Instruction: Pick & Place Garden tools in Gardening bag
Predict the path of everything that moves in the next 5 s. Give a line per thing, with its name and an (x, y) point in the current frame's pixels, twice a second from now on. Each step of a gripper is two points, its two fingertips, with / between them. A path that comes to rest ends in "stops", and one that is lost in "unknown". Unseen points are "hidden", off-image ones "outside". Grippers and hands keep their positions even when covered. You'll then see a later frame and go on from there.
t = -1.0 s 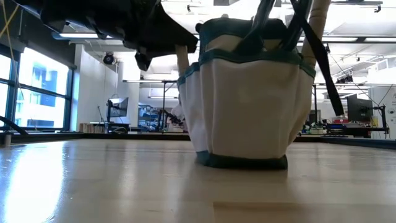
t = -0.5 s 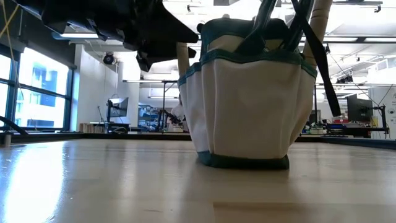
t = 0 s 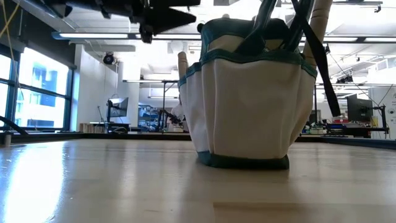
robot's left gripper: (198, 10)/outside (165, 7)/outside outside (101, 5)/(101, 5) (98, 6)/(98, 6) (100, 16)/(100, 16) (95, 18)/(95, 18) (87, 26)/(87, 26) (75, 23)/(75, 23) (84, 38)/(84, 38) (81, 45)/(81, 45)
robot's right gripper: outside outside outside outside (322, 5)/(322, 5) (325, 26)/(325, 26) (324, 42)/(324, 42) (325, 46)/(325, 46) (319, 53)/(319, 53) stops

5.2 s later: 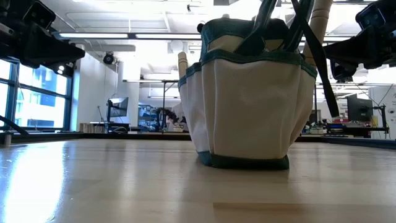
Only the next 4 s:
robot's left gripper: (81, 45)/(81, 45) (85, 26)/(85, 26) (105, 51)/(105, 51) stops

